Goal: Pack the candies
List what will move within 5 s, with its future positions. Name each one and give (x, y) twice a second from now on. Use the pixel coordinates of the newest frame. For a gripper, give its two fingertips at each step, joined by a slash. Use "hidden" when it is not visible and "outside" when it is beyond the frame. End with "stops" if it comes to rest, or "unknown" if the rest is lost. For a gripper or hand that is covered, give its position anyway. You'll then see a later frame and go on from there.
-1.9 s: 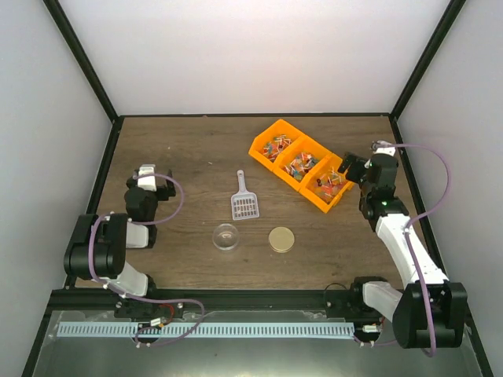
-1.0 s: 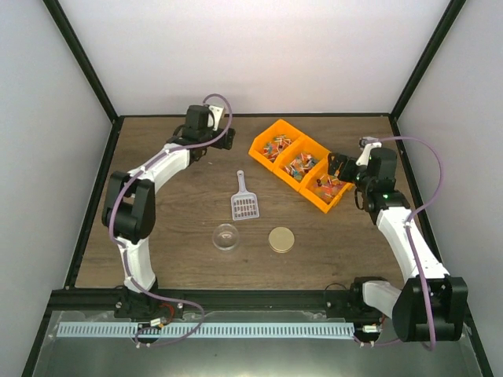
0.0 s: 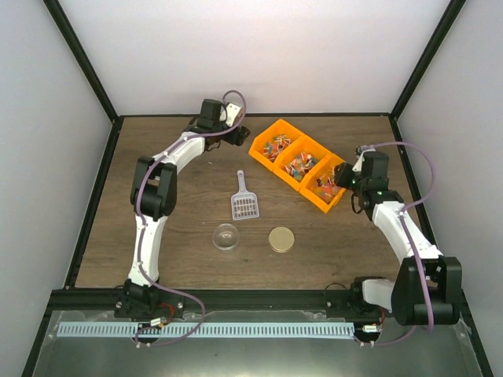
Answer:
orange three-compartment candy bin: (302, 166) (302, 166) (302, 166) (302, 166) (302, 166) (302, 166) (302, 166) (302, 166) (300, 166) (295, 165) (289, 164)
robot's left gripper: (232, 124)/(248, 132) (222, 134)/(242, 140) (216, 132)/(238, 137) (196, 127)/(214, 129) (212, 131)/(233, 137) (245, 138)/(264, 147) (248, 133)/(263, 140) (251, 139)/(259, 143) (248, 143)/(255, 146) (240, 151)/(243, 152) (229, 158)/(233, 159)
robot's right gripper: (335, 168)/(345, 171) (332, 180)/(359, 182) (329, 174)/(357, 173) stops

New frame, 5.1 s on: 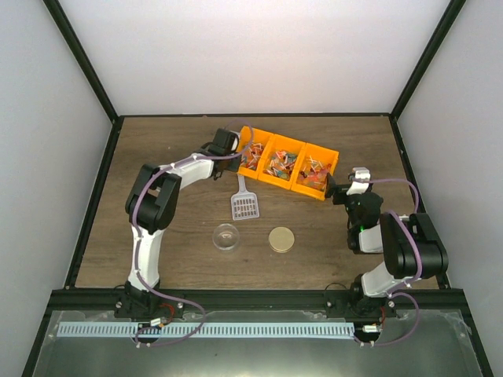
orange three-compartment candy bin: (288, 163) (278, 162) (269, 160) (260, 158) stops
robot's left gripper: (229, 158)/(233, 158) (220, 164)/(223, 165) (212, 167)/(215, 167) (190, 169)/(215, 170) (192, 154)/(220, 156) (194, 157)/(222, 158) (189, 167)/(217, 165) (185, 183)/(213, 180) (184, 190)/(212, 187) (180, 201)/(207, 197) (179, 202)/(207, 197)
robot's right gripper: (328, 174)/(356, 172) (328, 174)/(356, 172) (328, 174)/(356, 172) (328, 174)/(356, 172) (328, 174)/(356, 172) (327, 174)/(354, 171) (293, 158)/(309, 154) (291, 168)/(320, 169) (260, 203)/(279, 198) (256, 208)/(263, 206) (262, 207)/(263, 206)

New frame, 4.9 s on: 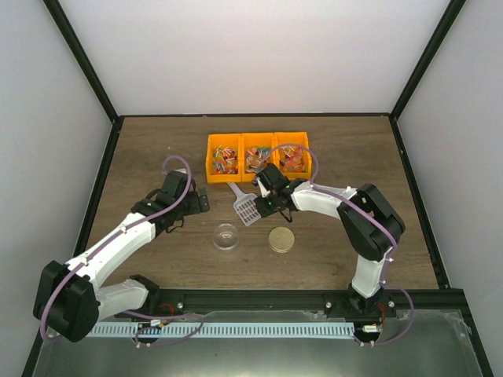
pale grey slotted scoop: (246, 203) (258, 202) (274, 160) (274, 157) (273, 156) (272, 156) (273, 160) (280, 180) (282, 191) (281, 188) (281, 186)
robot's left gripper: (179, 202)/(207, 197) (182, 201)/(210, 197) (209, 189)/(232, 180) (234, 163)/(252, 157) (250, 162)/(267, 161) (256, 164)/(260, 164) (258, 168)/(259, 168) (262, 180)/(262, 180) (268, 184)/(268, 185) (268, 183)/(268, 183) (267, 180)/(267, 181)
robot's right gripper: (262, 206)/(263, 206) (273, 211)/(274, 211) (289, 176)/(289, 176) (290, 167)/(290, 167) (285, 170)/(286, 170) (284, 170)/(285, 170) (280, 169)/(287, 170) (307, 143)/(328, 152) (302, 153)/(313, 157) (301, 160)/(309, 162) (302, 163)/(304, 164)

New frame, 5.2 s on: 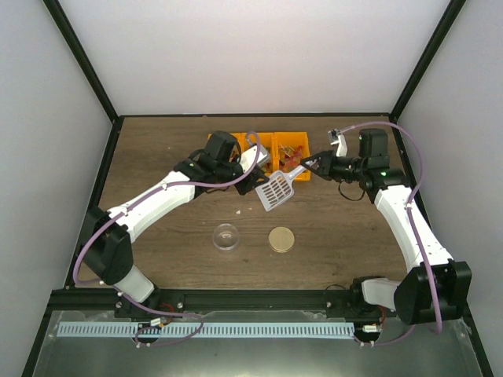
pale grey slotted scoop: (281, 185) (281, 174) (280, 161) (280, 157) (281, 154) (276, 150) (273, 159) (271, 163) stops
robot's left gripper: (265, 174)/(269, 181) (237, 157)/(255, 158) (255, 160)/(259, 150) (264, 163)/(266, 159) (268, 158)/(268, 158) (261, 149)/(261, 149) (259, 155)/(259, 155) (257, 160)/(257, 160) stops
robot's right gripper: (302, 162)/(303, 163) (306, 149)/(308, 150) (307, 143)/(308, 144) (308, 140)/(308, 141) (306, 140)/(311, 145) (306, 151)/(315, 157) (303, 160)/(308, 164) (302, 162)/(305, 166) (295, 167)/(299, 170) (295, 170)/(298, 173) (296, 172)/(297, 173)

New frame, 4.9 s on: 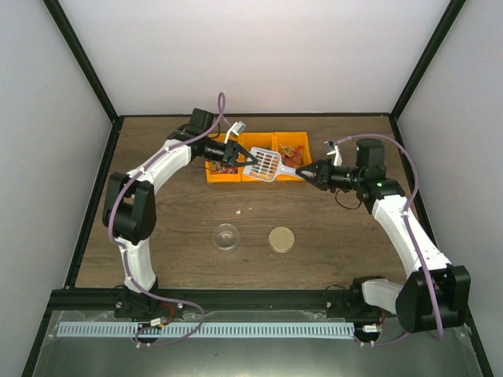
pale grey slotted scoop: (270, 167) (270, 167) (270, 168) (270, 169) (283, 165) (297, 161) (301, 161) (298, 165) (296, 168) (296, 164) (296, 162)
robot's left gripper: (257, 162)/(257, 162) (257, 163)/(257, 163) (256, 163)/(257, 163) (256, 164)/(256, 164) (253, 165)/(256, 164) (218, 155)/(230, 152) (199, 141)/(213, 137) (201, 147)/(214, 143) (207, 149)/(216, 147) (206, 159)/(212, 158) (212, 160)/(214, 160)
robot's right gripper: (296, 172)/(298, 173) (297, 172)/(297, 173) (296, 172)/(298, 175) (296, 176)/(297, 178) (296, 175)/(297, 176) (303, 170)/(304, 171) (310, 160)/(310, 162) (304, 168)/(305, 170) (304, 166)/(305, 168) (301, 170)/(302, 172) (303, 165)/(303, 168)

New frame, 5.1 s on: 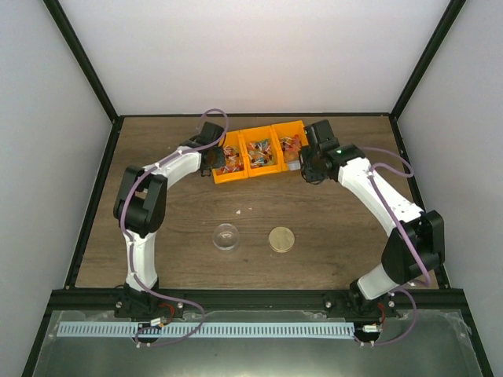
orange three-compartment candy bin: (261, 152) (262, 160) (264, 163) (265, 163) (266, 162) (268, 159) stops
pale grey slotted scoop: (296, 162) (295, 165) (296, 164) (297, 165) (299, 164) (300, 163) (304, 166) (307, 167) (310, 170) (312, 170) (294, 174)
robot's left gripper: (212, 161)/(214, 161) (212, 169)/(214, 169) (214, 172)/(216, 172) (217, 171)/(219, 171) (217, 171)/(219, 171) (218, 169)/(220, 168) (219, 168)/(221, 168) (220, 168)/(222, 168) (220, 169)/(224, 169) (219, 169)/(227, 168) (216, 164)/(226, 163)
robot's right gripper: (303, 163)/(304, 165) (302, 164)/(302, 166) (301, 166)/(302, 168) (305, 165)/(306, 167) (303, 163)/(304, 165) (303, 172)/(303, 174) (307, 177)/(308, 179) (313, 180)/(314, 182) (316, 184)/(317, 185) (320, 185)/(320, 187) (311, 188)/(312, 190)

